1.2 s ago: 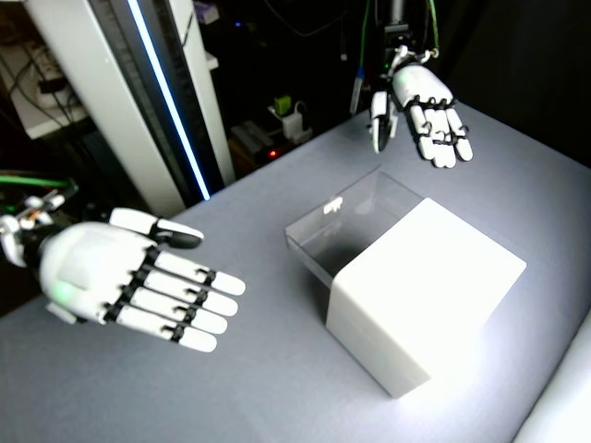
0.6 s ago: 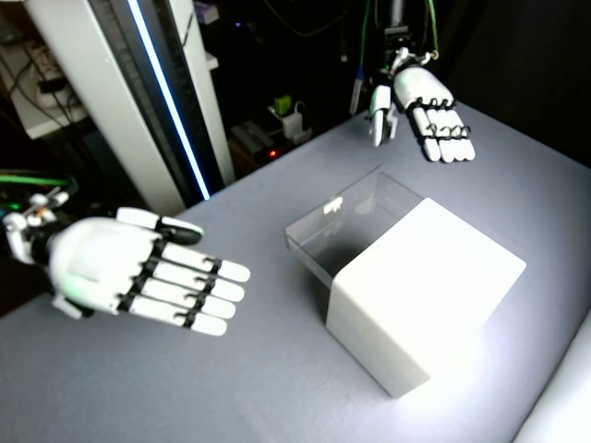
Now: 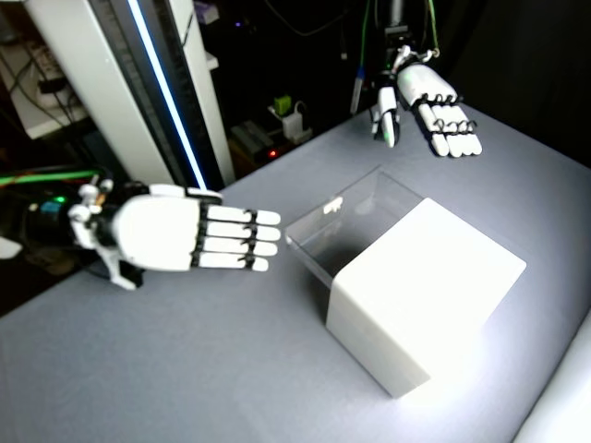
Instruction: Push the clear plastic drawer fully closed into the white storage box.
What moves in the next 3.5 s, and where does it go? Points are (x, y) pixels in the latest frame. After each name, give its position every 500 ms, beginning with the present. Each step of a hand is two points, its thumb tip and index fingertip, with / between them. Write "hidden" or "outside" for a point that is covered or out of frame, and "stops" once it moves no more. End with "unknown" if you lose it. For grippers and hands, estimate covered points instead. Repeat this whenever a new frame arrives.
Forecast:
clear plastic drawer: (372, 243) (372, 243) (372, 243) (383, 252) (405, 271) (419, 281) stops
left robot hand: (222, 198)/(278, 219) (241, 188)/(301, 196) (263, 176)/(328, 173) (270, 180)/(338, 179) (287, 193)/(359, 193) (300, 198)/(371, 201) (277, 196)/(343, 203) (237, 195)/(294, 206)
right robot hand: (391, 145)/(443, 154) (394, 144)/(447, 150) (395, 141)/(449, 147) (396, 136)/(455, 141) (401, 136)/(457, 139) (404, 137)/(458, 137) (405, 135)/(459, 133) (405, 132)/(462, 127)

